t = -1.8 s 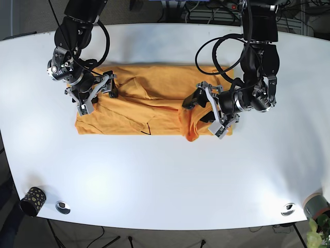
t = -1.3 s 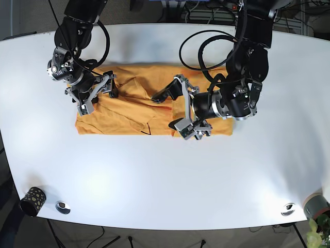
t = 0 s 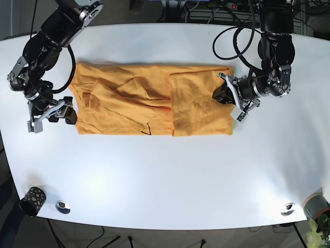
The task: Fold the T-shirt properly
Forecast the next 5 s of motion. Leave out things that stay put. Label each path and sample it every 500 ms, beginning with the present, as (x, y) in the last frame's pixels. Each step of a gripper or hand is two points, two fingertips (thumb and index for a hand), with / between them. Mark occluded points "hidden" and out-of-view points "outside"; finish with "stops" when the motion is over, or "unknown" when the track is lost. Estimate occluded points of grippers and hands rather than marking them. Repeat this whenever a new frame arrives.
orange T-shirt: (153, 100) (154, 100) (154, 101) (151, 102) (137, 108) (142, 108) (146, 107) (150, 110) (154, 112) stops
robot's left gripper: (219, 102)/(216, 100) (218, 103)/(218, 102) (220, 101)/(220, 101) (210, 99)/(210, 98) (177, 105)/(177, 105) (158, 102)/(158, 102) (157, 102)/(157, 102) (165, 111)/(158, 106) (193, 120)/(181, 110) (236, 118)/(223, 109) (220, 114)/(207, 103)
robot's right gripper: (73, 122)/(57, 120) (81, 103)/(69, 99) (104, 105)/(91, 103) (91, 110)/(90, 110) (84, 119)/(82, 119) (121, 122)/(119, 123) (149, 111)/(147, 113) (159, 107)/(139, 121) (158, 105)/(138, 121) (158, 93)/(139, 109) (149, 119)/(130, 131)

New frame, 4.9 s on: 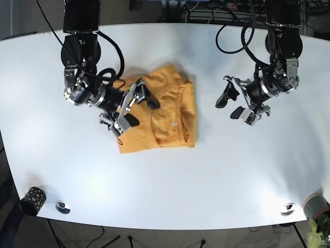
orange T-shirt: (154, 111) (154, 111) (157, 110) (165, 110) (176, 116) (177, 115) (182, 114) (195, 114) (196, 114) (203, 112) (210, 110)
robot's left gripper: (231, 117)/(218, 107) (176, 106)/(165, 92) (178, 102)/(167, 89) (209, 116)/(199, 103) (210, 131)/(198, 116) (173, 109)/(163, 95) (194, 106)/(185, 92) (215, 109)/(205, 94) (212, 99)/(200, 86) (226, 98)/(215, 86) (226, 116)/(211, 102)
robot's right gripper: (156, 108)/(137, 122) (126, 142)/(117, 145) (130, 132)/(122, 134) (130, 114)/(122, 118) (127, 128)/(118, 133) (130, 122)/(122, 125) (125, 110)/(117, 114) (145, 97)/(137, 103) (164, 98)/(156, 105) (161, 93)/(154, 99) (172, 82)/(165, 89)

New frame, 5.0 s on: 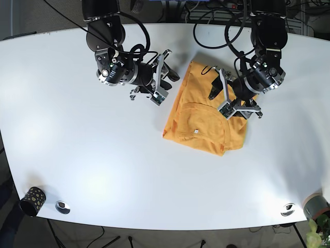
orange T-shirt: (210, 110) (210, 110) (210, 110) (265, 107) (312, 99) (324, 94) (326, 92) stops
gray T-shirt: hidden hidden hidden hidden hidden hidden hidden hidden (204, 225) (210, 191) (179, 167)
robot's left gripper: (226, 116)/(211, 102) (226, 136)/(195, 124) (214, 119)/(187, 108) (270, 115)/(245, 105) (323, 101)/(300, 95) outside/(318, 91) (320, 128)/(296, 116) (262, 129)/(234, 119) (245, 74)/(215, 62) (248, 15)/(218, 5) outside
robot's right gripper: (172, 82)/(165, 89) (151, 93)/(143, 98) (133, 101)/(125, 106) (131, 102)/(123, 107) (131, 104)/(123, 109) (132, 104)/(123, 109) (125, 118)/(116, 123) (104, 108)/(95, 112) (88, 66)/(79, 68) (94, 22)/(84, 24) outside

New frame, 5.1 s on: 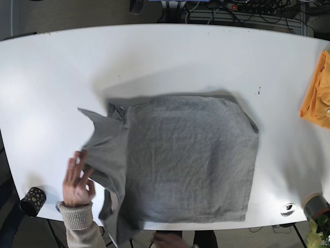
gray T-shirt: (173, 162) (172, 166) (172, 170) (172, 174) (173, 178) (176, 180) (183, 178) (184, 161) (184, 145) (177, 134) (172, 131)
hand on the left: (90, 181)/(92, 168) (108, 154)/(105, 143) (126, 128)/(118, 117) (138, 116)/(131, 108) (133, 156)/(140, 152) (149, 170)/(137, 148) (140, 185)/(147, 165) (146, 161)/(149, 143) (146, 133)/(142, 117) (128, 117)/(107, 98) (124, 173)/(99, 160)
hand on the right: (153, 242)/(155, 234) (187, 203)/(191, 198) (221, 164)/(226, 161) (244, 139)/(251, 135) (231, 166)/(235, 150) (249, 172)/(246, 161) (288, 136)/(289, 131) (263, 136)/(271, 123) (242, 138)/(257, 119) (242, 156)/(258, 140) (239, 184)/(255, 171)
robot's left gripper: outside outside (245, 9)/outside (245, 21)/(214, 12) (248, 38)/(216, 32) (238, 39)/(207, 31) (253, 58)/(222, 53) (266, 63)/(234, 58) (265, 63)/(234, 58) (273, 75)/(242, 69) (275, 79)/(245, 73)
robot's right gripper: outside outside outside (91, 19)/(82, 20) (101, 45)/(92, 48) (109, 65)/(100, 67) (115, 84)/(101, 86) (110, 102)/(97, 102) (108, 98)/(95, 97) (106, 84)/(94, 83) (102, 63)/(91, 60)

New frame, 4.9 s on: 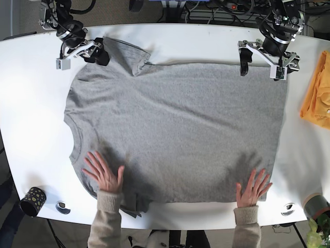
orange T-shirt: (326, 92) (326, 92) (326, 92) (326, 92) (317, 126) (294, 221) hidden hidden hidden hidden hidden
gray T-shirt: (172, 130) (172, 134) (172, 135) (172, 135) (172, 135) (172, 135) (172, 135) (172, 135) (173, 129) (176, 118) (184, 105)
hand on the left: (123, 166)/(97, 152) (129, 199)/(107, 191) (165, 225)/(146, 215) outside outside outside outside outside outside outside outside
hand on the right: (238, 183)/(254, 169) (244, 191)/(260, 179) (238, 247)/(242, 241) (296, 154)/(305, 148) (317, 105)/(326, 96) outside outside outside outside outside outside
robot's left gripper: (275, 77)/(245, 71) (276, 80)/(245, 74) (276, 80)/(245, 74) (278, 81)/(248, 75) (282, 76)/(254, 74) (292, 68)/(268, 72) (288, 72)/(265, 75) (280, 78)/(269, 80) (273, 76)/(273, 76) (275, 55)/(275, 55) (280, 58)/(280, 58)
robot's right gripper: (105, 64)/(94, 61) (97, 57)/(86, 54) (111, 55)/(101, 53) (113, 60)/(103, 58) (114, 58)/(113, 58) (114, 58)/(113, 57) (113, 58)/(113, 58) (112, 60)/(112, 60) (109, 64)/(109, 63) (112, 36)/(112, 36) (112, 47)/(112, 47)

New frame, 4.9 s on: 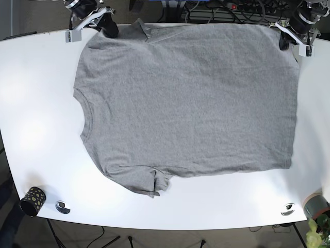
gray T-shirt: (185, 102) (183, 116) (183, 122) (183, 128) (183, 131) stops
robot's left gripper: (283, 48)/(283, 48) (273, 87)/(273, 87) (277, 100)/(277, 100) (296, 111)/(296, 111) (291, 123)/(291, 123) (293, 127)/(283, 126) (295, 120)/(274, 115) (294, 100)/(273, 95) (295, 102)/(274, 97) (297, 100)/(278, 98) (290, 100)/(289, 100)
robot's right gripper: (113, 38)/(112, 38) (106, 84)/(106, 84) (100, 111)/(100, 111) (99, 124)/(99, 124) (102, 132)/(102, 132) (105, 138)/(96, 137) (97, 122)/(76, 123) (78, 97)/(59, 96) (87, 90)/(68, 90) (92, 93)/(79, 93) (89, 92)/(83, 92)

